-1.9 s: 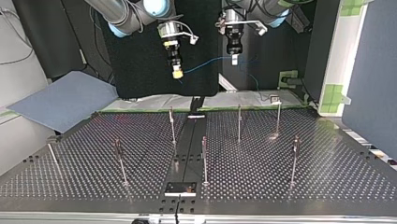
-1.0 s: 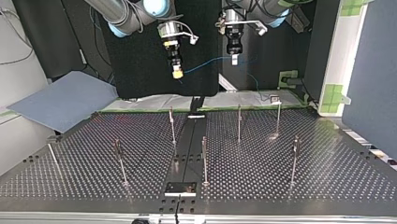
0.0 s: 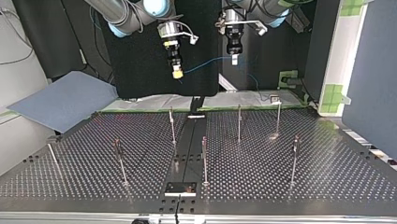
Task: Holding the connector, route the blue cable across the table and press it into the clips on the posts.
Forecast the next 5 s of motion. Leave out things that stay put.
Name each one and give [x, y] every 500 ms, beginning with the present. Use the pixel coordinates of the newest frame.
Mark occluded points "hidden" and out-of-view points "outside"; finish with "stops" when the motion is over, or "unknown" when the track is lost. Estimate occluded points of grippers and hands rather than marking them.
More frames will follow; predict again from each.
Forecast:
yellow connector: [178, 74] [178, 74] [178, 74] [183, 68] [185, 62] [192, 73] [199, 87] [206, 96] [214, 101] [222, 112] [229, 125]
blue cable: [238, 62] [238, 62] [238, 62] [239, 61] [241, 61] [242, 61] [246, 66] [251, 72] [256, 79] [262, 88] [271, 99]
robot's left gripper: [234, 64] [233, 65] [233, 63] [233, 63] [233, 63] [245, 58] [259, 68] [268, 78] [278, 85] [285, 93] [300, 104]
robot's right gripper: [179, 74] [179, 74] [179, 74] [184, 68] [185, 60] [192, 72] [202, 87] [207, 95] [215, 99] [222, 109] [228, 122]

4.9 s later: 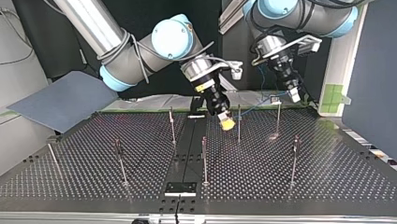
yellow connector: [228, 124] [232, 126] [241, 134] [248, 136] [248, 144] [244, 148] [239, 151] [236, 152] [234, 153] [233, 153] [229, 154]
blue cable: [268, 97] [282, 111] [287, 117] [293, 121] [294, 131] [292, 136] [290, 140] [288, 140] [285, 138] stops
robot's left gripper: [296, 100] [314, 122] [315, 133] [321, 140] [323, 147] [321, 154] [316, 160] [320, 159] [315, 147] [311, 132] [306, 126]
robot's right gripper: [228, 121] [232, 123] [242, 134] [249, 131] [249, 141] [247, 144] [242, 148] [237, 149] [236, 148] [233, 149] [230, 150]

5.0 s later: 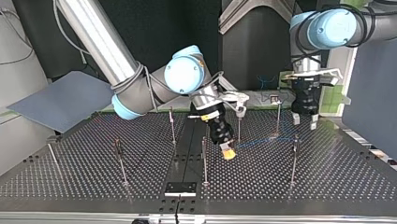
yellow connector: [229, 154] [228, 154] [223, 156] [223, 156] [221, 157] [221, 157] [224, 155] [224, 144] [224, 134] [224, 128] [224, 128]
blue cable: [282, 138] [282, 138] [279, 139] [279, 139] [279, 140] [279, 140] [279, 137] [277, 127] [274, 116] [273, 110] [273, 110]
robot's left gripper: [306, 126] [293, 123] [285, 131] [282, 143] [278, 153] [278, 153] [282, 147] [277, 129] [270, 112] [263, 110] [263, 109]
robot's right gripper: [230, 150] [229, 149] [225, 151] [224, 152] [223, 152] [223, 152] [225, 150] [227, 139] [224, 124] stops

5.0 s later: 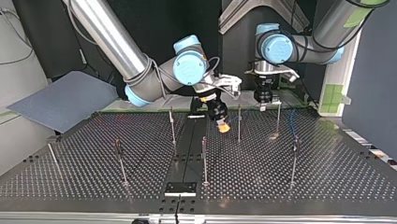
robot's left gripper: [263, 109] [262, 106] [257, 102] [261, 105] stops

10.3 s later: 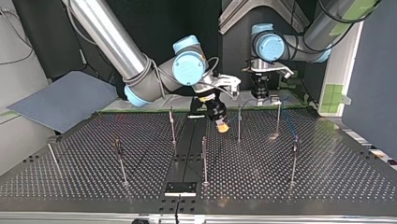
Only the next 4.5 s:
yellow connector: [223, 127] [221, 124] [219, 121] [218, 118] [217, 116] stops
robot's right gripper: [223, 124] [221, 123] [219, 117] [218, 113] stops

